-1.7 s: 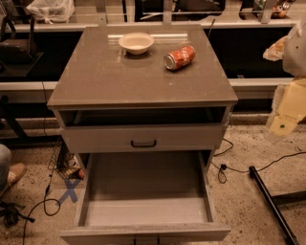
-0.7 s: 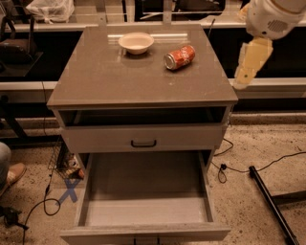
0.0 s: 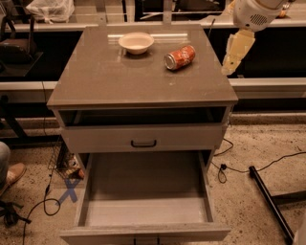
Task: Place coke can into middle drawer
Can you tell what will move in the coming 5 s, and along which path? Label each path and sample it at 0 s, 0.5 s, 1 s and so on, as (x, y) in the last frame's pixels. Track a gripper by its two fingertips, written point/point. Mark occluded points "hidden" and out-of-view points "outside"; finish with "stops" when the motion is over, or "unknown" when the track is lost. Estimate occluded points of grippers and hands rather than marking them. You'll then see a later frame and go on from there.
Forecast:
robot gripper: (226, 73)/(226, 11) (220, 74)/(220, 16) (214, 74)/(214, 20) (207, 73)/(208, 22) (198, 73)/(202, 24) (189, 72)/(196, 27) (182, 71)/(194, 31) (177, 69)/(194, 35) (173, 66)/(191, 35) (169, 63)/(187, 35) (166, 63)/(184, 37)

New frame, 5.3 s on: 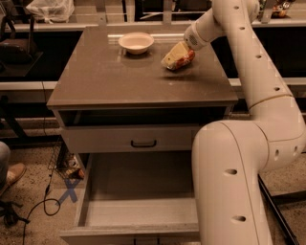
red coke can: (180, 58) (176, 57) (177, 56) (184, 50) (203, 39) (199, 45) (197, 49) (197, 71) (197, 92) (191, 109) (190, 113)
robot gripper: (164, 64)/(181, 39) (163, 67)/(174, 48) (166, 67)/(174, 50) (175, 65)/(181, 45) (194, 57)/(197, 33) (191, 64)/(193, 41) (190, 68)/(192, 44) (190, 92)/(193, 63) (189, 117)/(194, 81) (185, 133)/(188, 98) (184, 137)/(186, 102)

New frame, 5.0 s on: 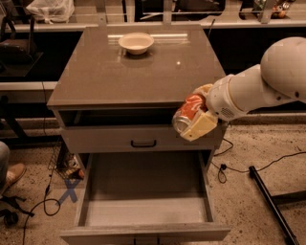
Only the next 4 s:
red coke can: (190, 113) (177, 141) (165, 169) (154, 189) (145, 190) (137, 192) (131, 192) (130, 199) (129, 206)
robot gripper: (184, 137)/(186, 102) (172, 164)/(174, 131) (160, 191)/(162, 161) (149, 209)/(151, 181) (140, 209)/(143, 183) (132, 210)/(135, 185) (125, 208)/(131, 185) (121, 209)/(132, 180) (118, 210)/(134, 176)

